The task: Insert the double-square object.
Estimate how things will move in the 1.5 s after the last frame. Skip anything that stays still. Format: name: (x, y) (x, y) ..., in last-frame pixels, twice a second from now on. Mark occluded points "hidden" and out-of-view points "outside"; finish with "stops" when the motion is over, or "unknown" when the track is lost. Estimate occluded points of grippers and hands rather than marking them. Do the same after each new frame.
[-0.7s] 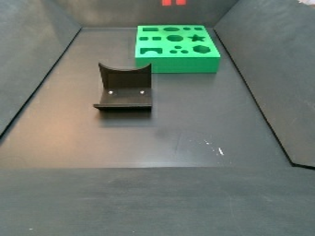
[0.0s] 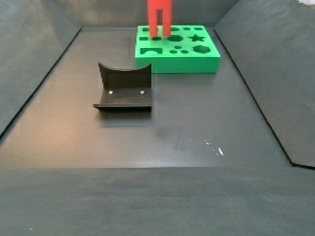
red double-square peg: (160, 12) (154, 15) (148, 19) (144, 25)

